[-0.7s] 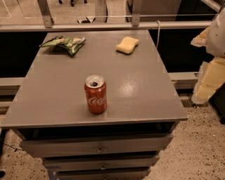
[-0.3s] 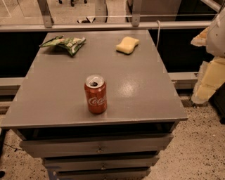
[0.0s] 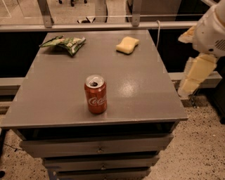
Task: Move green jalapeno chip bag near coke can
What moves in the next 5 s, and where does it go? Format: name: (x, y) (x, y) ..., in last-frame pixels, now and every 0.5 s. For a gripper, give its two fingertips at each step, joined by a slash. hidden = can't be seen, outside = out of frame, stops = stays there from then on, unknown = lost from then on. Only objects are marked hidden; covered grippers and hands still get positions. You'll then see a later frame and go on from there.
robot gripper: (181, 94)/(179, 39) (151, 78)/(151, 29) (123, 66)/(127, 20) (112, 63)/(118, 18) (99, 60)/(107, 18) (86, 58)/(95, 20) (72, 57)/(83, 23) (63, 59)/(76, 28) (59, 54)/(71, 32) (58, 47)/(64, 37) (61, 43)/(63, 38)

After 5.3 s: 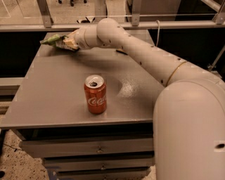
green jalapeno chip bag: (61, 43) (70, 39) (84, 41) (102, 47) (120, 56) (135, 67) (144, 79) (140, 88) (133, 93) (126, 94) (122, 95)
red coke can: (96, 94) (96, 94) (96, 94) (96, 94) (96, 94) (96, 94) (96, 94) (96, 94) (96, 94) (93, 95) (89, 96)
robot gripper: (64, 41)/(65, 37) (74, 37)/(76, 32) (90, 38)/(93, 32) (108, 44)/(112, 37) (126, 54)/(130, 46) (142, 65)/(146, 56) (153, 78)/(156, 69) (151, 87)/(153, 77) (144, 91)/(145, 82) (137, 91)/(138, 81) (133, 91)/(133, 81)

